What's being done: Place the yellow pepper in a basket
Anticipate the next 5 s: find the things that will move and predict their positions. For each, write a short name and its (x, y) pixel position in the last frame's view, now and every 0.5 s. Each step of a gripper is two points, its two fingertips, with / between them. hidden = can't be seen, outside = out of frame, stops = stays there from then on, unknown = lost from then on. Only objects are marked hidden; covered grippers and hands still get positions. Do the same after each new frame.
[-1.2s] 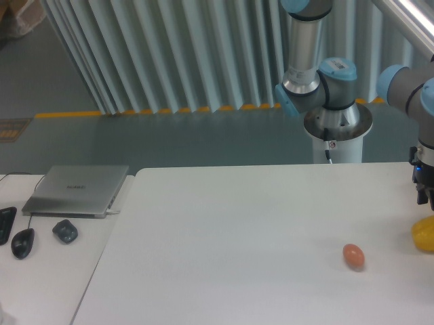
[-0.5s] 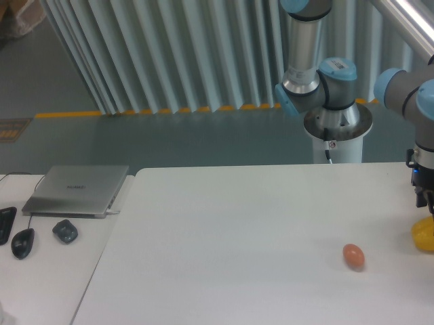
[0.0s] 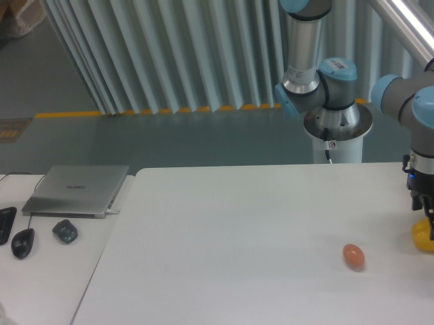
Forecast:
yellow pepper: (427, 234) (427, 234) (427, 234) (427, 234) (427, 235) (429, 230) (432, 215) hidden hidden hidden hidden
gripper: outside/(420, 210) (433, 236)/(416, 208) outside/(419, 212) outside/(428, 212) outside/(430, 215) outside outside outside outside outside outside

